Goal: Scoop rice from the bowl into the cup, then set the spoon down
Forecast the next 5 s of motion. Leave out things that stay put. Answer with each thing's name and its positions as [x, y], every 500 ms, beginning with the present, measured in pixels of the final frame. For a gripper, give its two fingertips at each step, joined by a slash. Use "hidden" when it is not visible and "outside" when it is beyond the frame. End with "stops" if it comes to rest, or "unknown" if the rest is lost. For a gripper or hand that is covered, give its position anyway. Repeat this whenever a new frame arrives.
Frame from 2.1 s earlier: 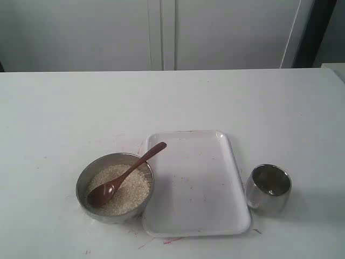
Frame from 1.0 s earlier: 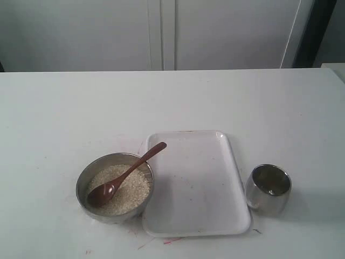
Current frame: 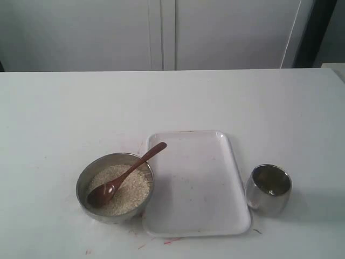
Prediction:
brown wooden spoon: [125, 175] [125, 175] [125, 175] [125, 175] [125, 175] [125, 175] [125, 175] [125, 175] [125, 176] [128, 165] [129, 141]
robot's right gripper: outside outside [226, 62]/[226, 62] [177, 63]/[177, 63] [182, 93]/[178, 78] [191, 108]/[182, 92] [190, 110]/[182, 94] [190, 115]/[181, 99] [185, 116]/[177, 102] [184, 113]/[180, 106] [189, 86]/[193, 78]

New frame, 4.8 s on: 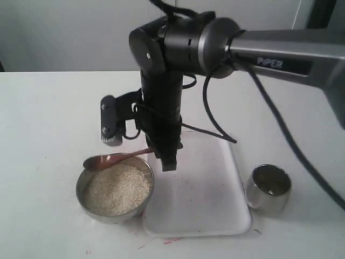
brown wooden spoon: [131, 155] [125, 121] hidden hidden [150, 139] [149, 147] [147, 160] [145, 170] [147, 166] [148, 162] [164, 160]
robot's right gripper: [192, 105]/[191, 97] [184, 90]/[192, 81] [222, 148]/[228, 136] [200, 88]/[196, 77] [209, 86]/[206, 76] [205, 95]/[201, 86] [203, 103]/[199, 94] [195, 118]/[193, 109] [192, 129]/[193, 119] [197, 132]/[200, 123] [218, 122]/[224, 113]

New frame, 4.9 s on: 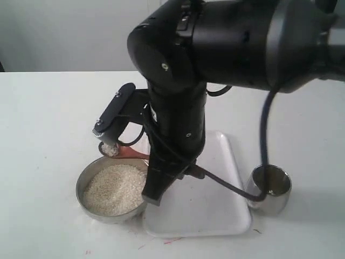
brown wooden spoon: [150, 159] [220, 162] [283, 169] [313, 188] [317, 182] [322, 174] [326, 169] [327, 163] [322, 164] [321, 164] [320, 163]
robot's right gripper: [208, 122]/[213, 113] [287, 120]/[295, 112] [344, 163]/outside outside outside outside outside outside outside outside outside

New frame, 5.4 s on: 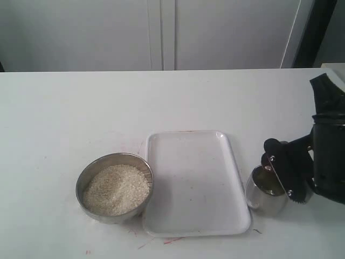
brown wooden spoon: [315, 162] [315, 159] [316, 158] [308, 148] [282, 165] [239, 163] [190, 148] [188, 165] [185, 170] stops
robot's right gripper: outside outside outside outside [319, 154]/[331, 148] [269, 140]/[281, 138] [216, 123]/[227, 122] [206, 141]/[215, 142] [207, 143]/[216, 144] [209, 138]/[217, 139] [210, 138]/[218, 139]

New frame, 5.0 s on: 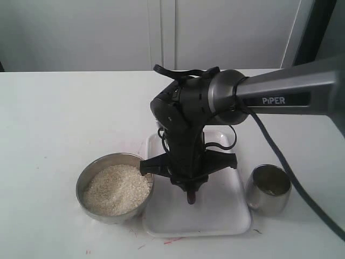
robot's right gripper: [210, 138]/[218, 139] [210, 139]/[219, 139] [209, 139]/[219, 139] [209, 138]/[221, 139] [248, 112]/[258, 109] [319, 221]/[319, 221] [290, 192]/[290, 192] [271, 71]/[271, 71] outside outside outside

